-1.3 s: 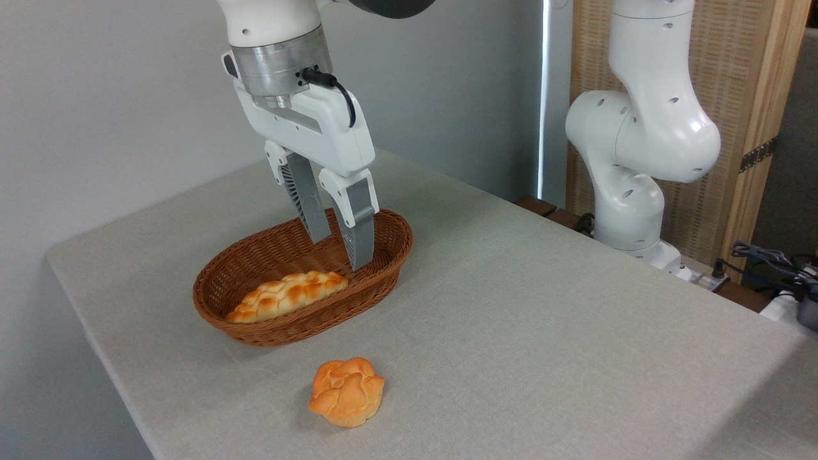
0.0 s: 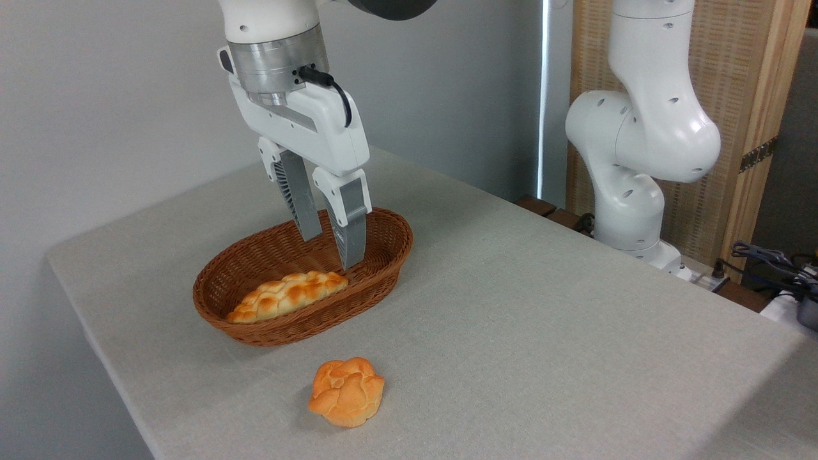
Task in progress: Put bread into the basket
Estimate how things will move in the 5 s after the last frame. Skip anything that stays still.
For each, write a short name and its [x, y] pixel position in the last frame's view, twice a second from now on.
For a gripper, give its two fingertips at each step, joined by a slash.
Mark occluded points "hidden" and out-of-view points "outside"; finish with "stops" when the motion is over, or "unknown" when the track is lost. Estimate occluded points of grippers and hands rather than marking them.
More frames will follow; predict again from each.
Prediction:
round orange bread roll: [346, 391] [346, 391] [346, 391] [346, 391] [346, 391] [346, 391] [343, 389] [327, 332] [302, 270] [292, 260] [287, 267]
robot gripper: [309, 239]/[349, 268] [309, 239]/[348, 268] [306, 257]/[347, 288] [307, 313]/[351, 348] [317, 363]/[360, 400] [322, 379]/[362, 415] [324, 380]/[352, 405] [311, 325]/[331, 341] [288, 263]/[305, 278] [278, 246]/[297, 263] [275, 244]/[303, 266]

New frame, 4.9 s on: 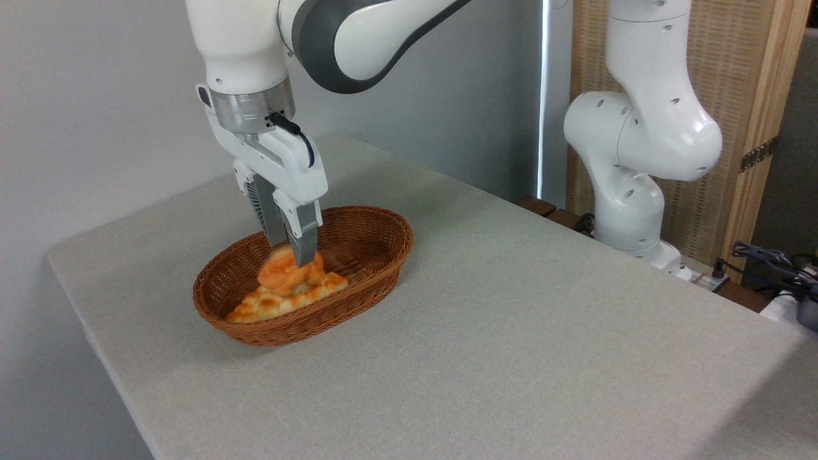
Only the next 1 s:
round orange bread roll: [290, 270] [275, 256] [270, 257]
robot gripper: [276, 245]/[302, 266] [270, 238]/[309, 268] [309, 230]/[357, 257]

